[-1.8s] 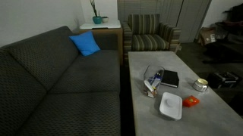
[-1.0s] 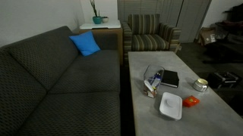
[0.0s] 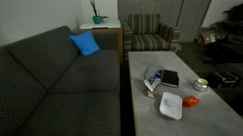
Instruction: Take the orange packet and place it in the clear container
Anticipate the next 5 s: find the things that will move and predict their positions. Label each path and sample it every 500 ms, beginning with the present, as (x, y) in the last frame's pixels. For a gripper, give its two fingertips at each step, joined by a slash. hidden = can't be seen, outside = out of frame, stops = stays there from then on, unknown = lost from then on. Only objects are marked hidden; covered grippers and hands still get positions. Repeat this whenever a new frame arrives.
gripper: outside outside outside outside outside/(231, 42) (241, 55)/(211, 48) (228, 71)/(202, 64) (232, 80)/(205, 74) (223, 94)/(200, 87) (220, 96)/(197, 89) (210, 106)/(191, 97)

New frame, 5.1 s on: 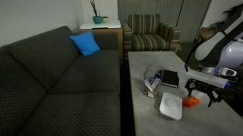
orange packet: (191, 101) (191, 101) (190, 102) (190, 102) (191, 92) (183, 78) (174, 62) (169, 62) (166, 67) (163, 72) (158, 75)
gripper: (209, 106)/(190, 97) (201, 106)/(185, 98) (197, 107)/(184, 100) (191, 105)/(186, 102) (192, 96)/(189, 95) (189, 75)/(186, 74) (176, 61)/(173, 60) (162, 57)/(160, 56) (166, 70)/(163, 69) (163, 73)/(160, 72) (160, 76)/(157, 75)

